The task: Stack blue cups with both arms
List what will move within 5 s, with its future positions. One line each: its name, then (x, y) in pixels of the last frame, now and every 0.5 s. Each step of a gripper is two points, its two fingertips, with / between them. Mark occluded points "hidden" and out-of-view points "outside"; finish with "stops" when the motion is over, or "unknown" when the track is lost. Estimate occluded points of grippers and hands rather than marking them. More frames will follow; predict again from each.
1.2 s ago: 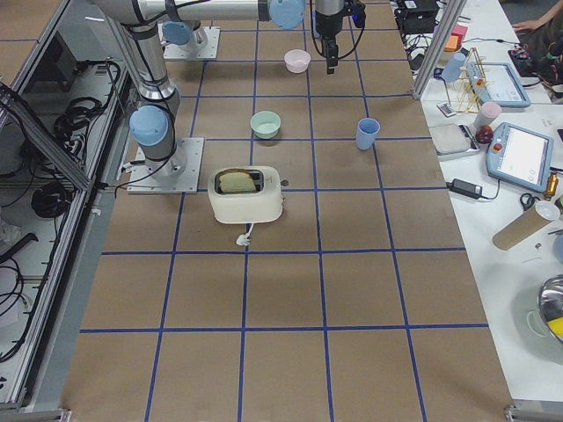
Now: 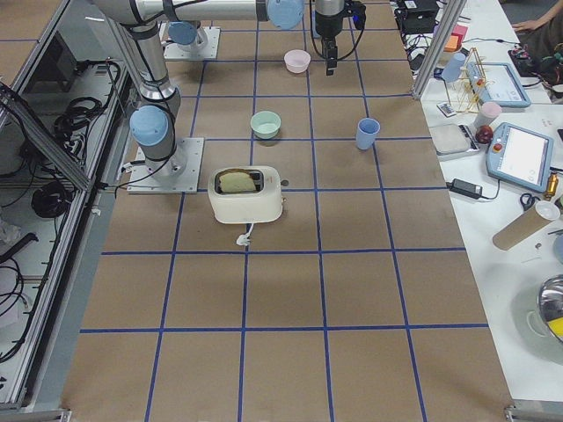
blue cup: hidden hidden hidden hidden hidden (297, 72) (292, 77) (286, 83) stops
right gripper: (330, 75)/(327, 62) (329, 75)/(327, 62) (329, 76)/(327, 63) (328, 76)/(326, 63) (329, 76)/(326, 63) (329, 77)/(327, 64) (330, 78)/(328, 65) (332, 80)/(329, 66) (355, 101)/(352, 87) (383, 125)/(380, 111) (379, 140)/(376, 127)

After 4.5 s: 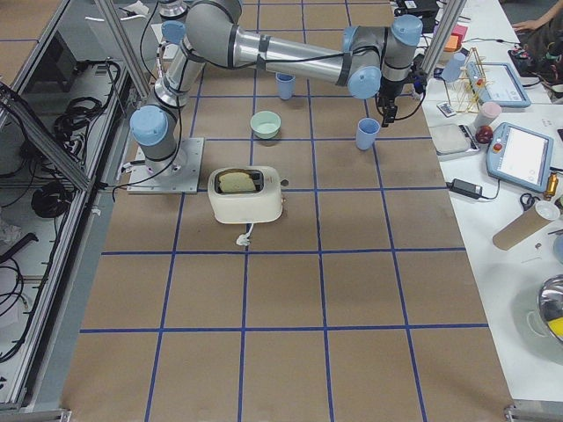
blue cup: (367, 134) (367, 134) (365, 127) (364, 119) (362, 112) (337, 93) (308, 73) (290, 62) (287, 66) (286, 69) (285, 71)
right gripper: (385, 127)/(382, 113) (378, 141)/(375, 128) (374, 135)/(372, 124) (370, 126)/(369, 119) (366, 117)/(365, 113) (339, 97)/(339, 94) (309, 76)/(309, 73) (290, 65)/(290, 62) (288, 70)/(288, 66) (294, 72)/(293, 67) (308, 73)/(307, 65)

